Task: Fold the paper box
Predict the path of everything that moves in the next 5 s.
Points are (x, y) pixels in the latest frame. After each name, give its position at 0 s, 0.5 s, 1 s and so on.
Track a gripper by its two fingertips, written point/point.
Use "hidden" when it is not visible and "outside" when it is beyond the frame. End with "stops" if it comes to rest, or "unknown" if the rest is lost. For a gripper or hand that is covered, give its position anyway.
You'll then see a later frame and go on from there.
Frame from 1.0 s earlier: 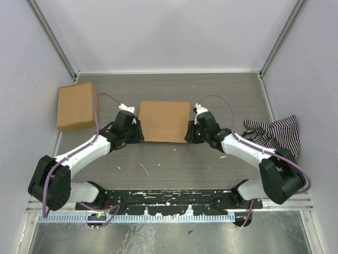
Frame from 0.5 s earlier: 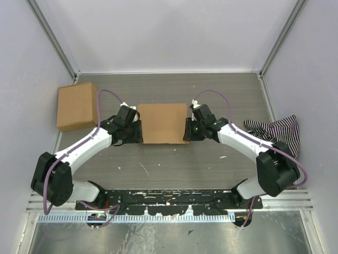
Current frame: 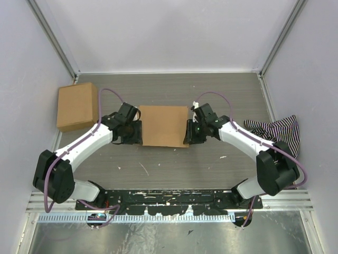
robot's right gripper: (184, 143)/(189, 143) (185, 141)/(189, 142) (186, 141)/(190, 142) (186, 140)/(190, 141) (186, 140)/(190, 141) (186, 140)/(190, 141) (187, 142)/(190, 142) (186, 139)/(189, 140) (186, 138)/(188, 139) (186, 141)/(189, 142) (186, 139)/(195, 140)

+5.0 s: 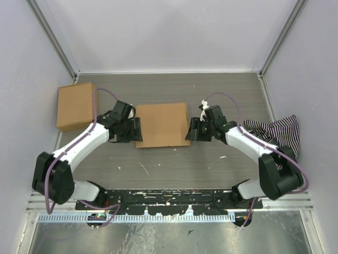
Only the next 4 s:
brown cardboard box: (162, 125) (162, 125) (162, 125) (166, 123) (171, 124) (169, 122) (170, 113) (174, 105) (178, 100)
robot's left gripper: (130, 141)/(142, 140) (146, 116)/(155, 115) (158, 119)/(165, 119) (166, 120)/(169, 121) (171, 123)/(174, 124) (157, 123)/(165, 124) (131, 116)/(145, 117) (122, 128)/(137, 128) (124, 132)/(138, 132)
robot's right gripper: (186, 139)/(195, 139) (183, 142)/(183, 142) (184, 143)/(184, 143) (181, 137)/(181, 137) (165, 141)/(165, 141) (161, 138)/(161, 138) (159, 128)/(159, 128) (177, 116)/(177, 116) (184, 114)/(184, 114)

